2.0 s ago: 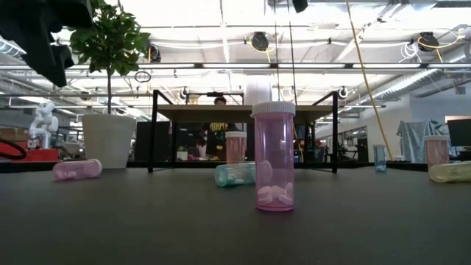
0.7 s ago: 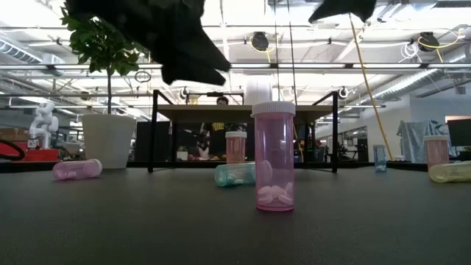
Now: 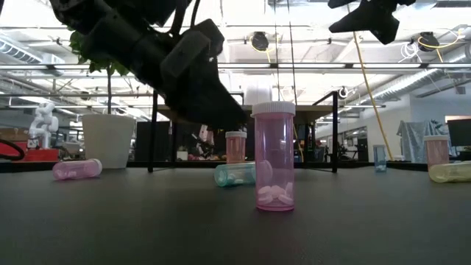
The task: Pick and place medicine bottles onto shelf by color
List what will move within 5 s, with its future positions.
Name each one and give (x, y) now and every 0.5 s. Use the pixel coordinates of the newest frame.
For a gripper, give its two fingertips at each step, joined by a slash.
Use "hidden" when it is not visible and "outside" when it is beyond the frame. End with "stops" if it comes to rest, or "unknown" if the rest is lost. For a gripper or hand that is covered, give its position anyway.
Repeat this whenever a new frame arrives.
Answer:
orange pill bottle: (235, 153) (235, 153) (235, 153) (236, 151) (243, 133) (261, 81) (248, 71) (232, 75) (223, 91) (222, 100) (221, 103)
left gripper: (241, 130)/(247, 119) (244, 136)/(250, 130) (244, 139)/(249, 133) (242, 143)/(246, 136) (246, 126)/(252, 120) (259, 77)/(268, 68) (246, 66)/(253, 60) (231, 70)/(237, 66) (223, 87)/(229, 84) (224, 98)/(229, 96) (223, 101)/(228, 99)
right gripper: (329, 29)/(328, 5) (327, 31)/(327, 7) (327, 30)/(327, 7) (327, 30)/(326, 7) (327, 27)/(326, 6) (332, 15)/(328, 2) (324, 23)/(319, 9) (320, 33)/(312, 21) (319, 41)/(310, 30) (317, 45)/(309, 35) (316, 46)/(308, 36)

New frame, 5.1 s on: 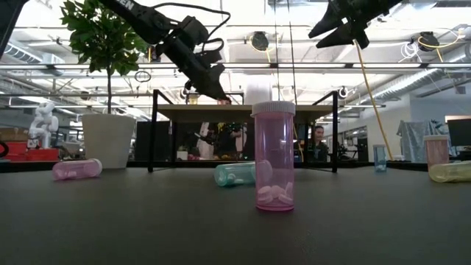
teal pill bottle: (243, 174) (243, 174) (243, 174) (243, 174) (243, 174) (243, 174) (243, 174) (243, 174) (250, 136) (258, 98) (266, 60)
left gripper: (222, 101)/(228, 99) (219, 101)/(228, 99) (216, 74)/(225, 70) (224, 31)/(229, 23) (236, 47)/(243, 30) (243, 83)/(255, 64) (242, 126)/(260, 115) (241, 169)/(264, 166) (249, 134)/(270, 128) (257, 99)/(275, 91) (265, 64)/(281, 54)
right gripper: (316, 46)/(308, 36) (316, 46)/(308, 36) (316, 46)/(308, 36) (316, 47)/(308, 37) (314, 47)/(308, 36) (315, 52)/(310, 39) (322, 63)/(317, 49) (330, 74)/(325, 60) (326, 63)/(323, 46) (323, 51)/(321, 32) (319, 39)/(319, 18)

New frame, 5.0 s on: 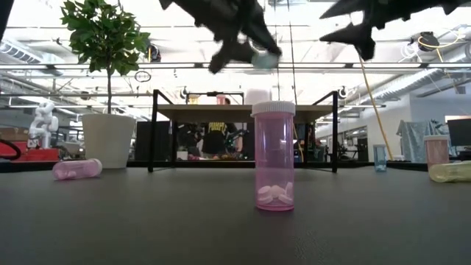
teal pill bottle: (266, 60) hidden hidden (277, 1) (276, 2) (275, 4) (273, 13) (273, 29) (275, 42) stops
left gripper: (265, 64)/(281, 54) (269, 19)/(279, 15) (271, 0)/(276, 0) (272, 0)/(276, 0) (272, 1)/(276, 0) (273, 4)/(276, 0) (273, 13)/(277, 1) (270, 26)/(278, 5) (266, 32)/(276, 10) (268, 36)/(279, 19) (270, 35)/(278, 25)
right gripper: (319, 39)/(319, 18) (299, 17)/(300, 5) (281, 7)/(283, 0) (273, 9)/(276, 0) (273, 7)/(276, 0) (272, 9)/(275, 0) (271, 22)/(273, 11) (272, 44)/(272, 35) (275, 57)/(274, 50) stops

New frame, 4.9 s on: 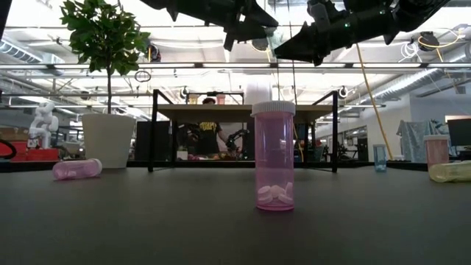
teal pill bottle: (274, 42) (272, 46) (261, 55) (257, 73) (250, 94) (249, 98) (248, 101) stops
left gripper: (270, 35)/(278, 24) (269, 38)/(276, 28) (262, 50)/(266, 42) (257, 68)/(262, 62) (253, 89)/(258, 85) (251, 92)/(256, 88) (249, 95)/(253, 92) (247, 96)/(253, 93) (247, 96)/(253, 93) (245, 96)/(253, 93) (243, 76)/(250, 73)
right gripper: (275, 57)/(274, 50) (277, 60)/(274, 51) (291, 62)/(285, 52) (306, 60)/(299, 51) (311, 66)/(302, 58) (311, 66)/(302, 58) (311, 66)/(302, 58) (311, 66)/(302, 58) (311, 66)/(302, 58) (311, 66)/(302, 58) (310, 51)/(303, 38)

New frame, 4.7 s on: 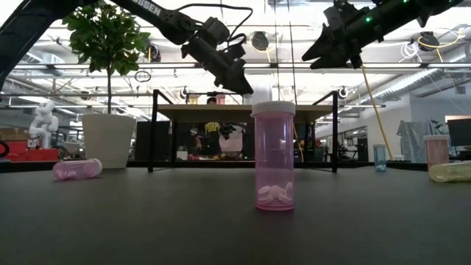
pink pill bottle: (77, 170) (77, 170) (77, 170) (77, 170) (77, 170) (77, 170) (77, 170) (77, 170) (74, 170) (62, 170) (52, 171)
left gripper: (245, 95)/(253, 92) (241, 64)/(247, 60) (235, 26)/(241, 18) (196, 40)/(205, 32) (158, 54)/(170, 46) (110, 106)/(125, 101) (62, 158)/(80, 155) (80, 166)/(105, 169) (74, 170)/(95, 175) (63, 170)/(83, 174) (51, 172)/(73, 173)
right gripper: (311, 66)/(302, 58) (309, 40)/(304, 25) (302, 35)/(300, 16) (309, 36)/(308, 13) (316, 38)/(316, 10) (327, 70)/(320, 44) (337, 102)/(324, 77) (337, 102)/(324, 77) (341, 102)/(327, 74) (334, 96)/(322, 70) (328, 90)/(317, 66)

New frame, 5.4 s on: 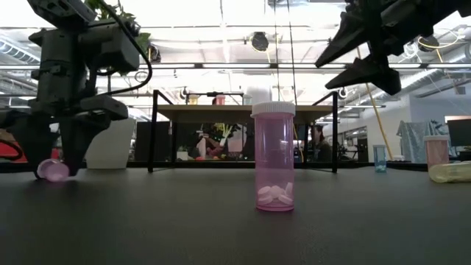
pink pill bottle: (53, 171) (47, 171) (42, 171) (37, 171) (60, 155) (127, 114) (190, 68) (217, 24) (229, 3) (233, 10) (242, 20)
left gripper: (40, 178)/(73, 176) (35, 173)/(63, 172) (26, 176)/(58, 174) (16, 180)/(53, 176) (42, 166)/(74, 157) (120, 127)/(132, 108) (192, 82)/(188, 57) (218, 33)/(215, 18) (228, 6)/(227, 0) (232, 14)/(237, 2) (241, 22)/(247, 10)
right gripper: (325, 87)/(316, 66) (323, 85)/(313, 63) (322, 92)/(314, 71) (322, 98)/(314, 79) (315, 89)/(310, 69) (300, 57)/(299, 32) (287, 28)/(291, 1) (279, 26)/(282, 1) (262, 30)/(263, 2) (243, 25)/(240, 3) (238, 35)/(236, 15)

